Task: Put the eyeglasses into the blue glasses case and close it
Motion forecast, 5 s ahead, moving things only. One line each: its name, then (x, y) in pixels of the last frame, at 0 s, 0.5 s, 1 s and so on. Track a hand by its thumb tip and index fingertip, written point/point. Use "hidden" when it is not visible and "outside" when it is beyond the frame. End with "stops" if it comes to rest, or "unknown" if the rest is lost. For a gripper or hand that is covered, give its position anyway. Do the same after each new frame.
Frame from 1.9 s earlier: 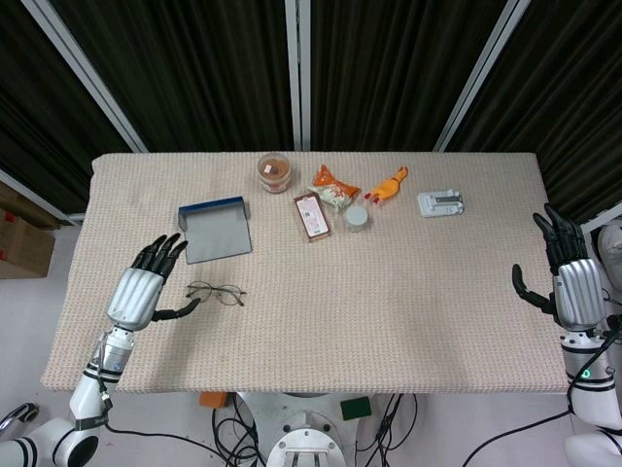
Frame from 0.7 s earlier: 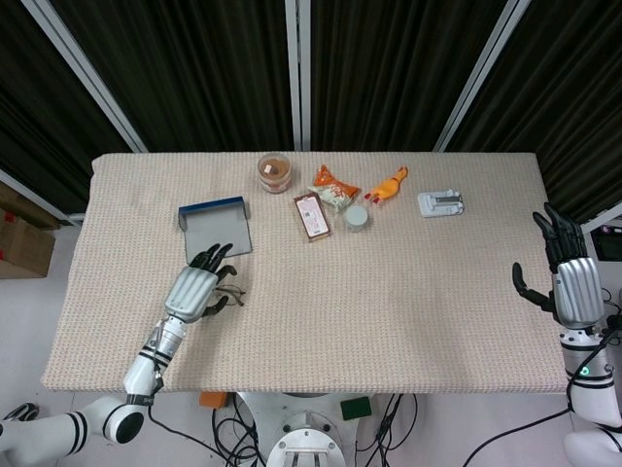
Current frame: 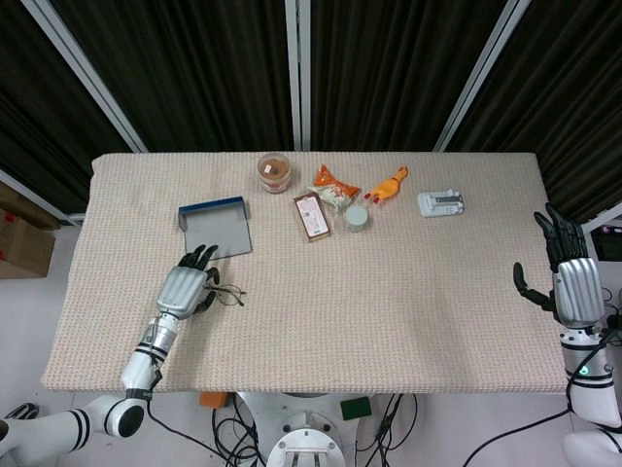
thin-framed eyeglasses: (216, 294) (216, 294) (216, 293) (217, 281) (218, 246) (214, 230) (213, 221) stops
left robot hand: (213, 292)/(217, 282) (215, 289)/(217, 284) (215, 288)/(216, 283) (216, 276)/(216, 271) (215, 242)/(216, 237) (213, 228)/(213, 221) (212, 219)/(212, 212) (210, 220)/(211, 210) (210, 220)/(212, 211) (210, 226)/(210, 217) (210, 230)/(208, 221)
right robot hand: (517, 263)/(535, 213) (518, 264)/(535, 214) (518, 264)/(536, 214) (519, 263)/(537, 213) (521, 261)/(540, 211) stops

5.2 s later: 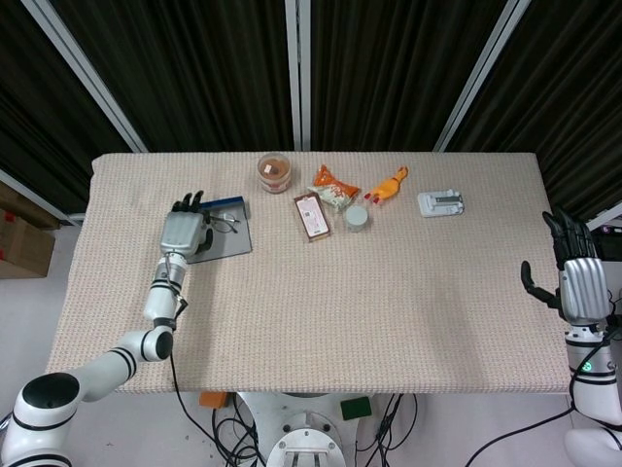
thin-framed eyeglasses: (212, 223) (212, 219) (212, 217) (212, 217) (212, 217) (212, 217) (211, 214) (211, 211) (213, 215) (213, 245) (211, 267)
blue glasses case: (215, 230) (215, 230) (215, 230) (215, 230) (215, 230) (215, 229) (214, 225) (213, 218) (215, 219) (215, 246) (212, 267)
left robot hand: (210, 230)/(208, 221) (211, 227)/(208, 215) (217, 228)/(214, 212) (227, 250)/(222, 220) (224, 264)/(219, 231) (223, 261)/(214, 233) (216, 253)/(209, 230) (207, 244)/(206, 225) (205, 241)/(206, 229) (200, 264)/(201, 255) (190, 279)/(193, 266)

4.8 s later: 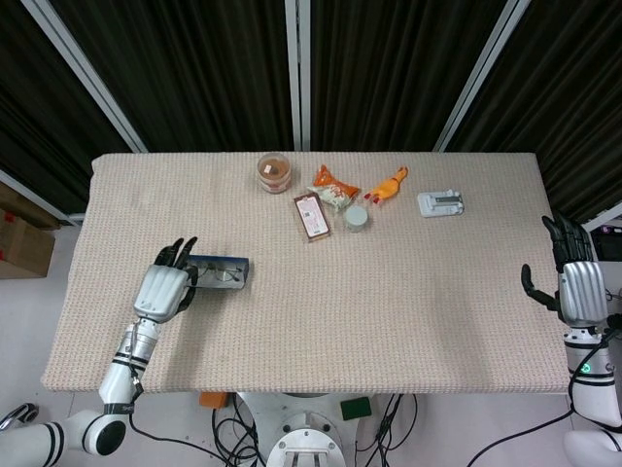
thin-framed eyeglasses: (213, 272) (207, 260) (212, 249) hidden hidden hidden hidden hidden hidden hidden hidden
blue glasses case: (215, 271) (207, 260) (211, 247) (210, 247) (210, 247) (210, 247) (210, 247) (209, 248) (206, 250) stops
left robot hand: (193, 288)/(195, 278) (186, 265)/(190, 248) (191, 252)/(194, 234) (196, 246)/(205, 206) (194, 251)/(208, 202) (189, 255)/(214, 209) (189, 255)/(218, 216) (191, 257)/(214, 227) (191, 258)/(215, 227) (184, 260)/(213, 215) (126, 285)/(112, 237)
right robot hand: (526, 265)/(543, 217) (530, 265)/(547, 217) (526, 265)/(542, 217) (529, 263)/(546, 216) (528, 264)/(546, 217) (527, 264)/(544, 217) (526, 263)/(542, 216) (524, 263)/(540, 216) (524, 264)/(540, 217) (528, 264)/(545, 216) (537, 289)/(544, 243)

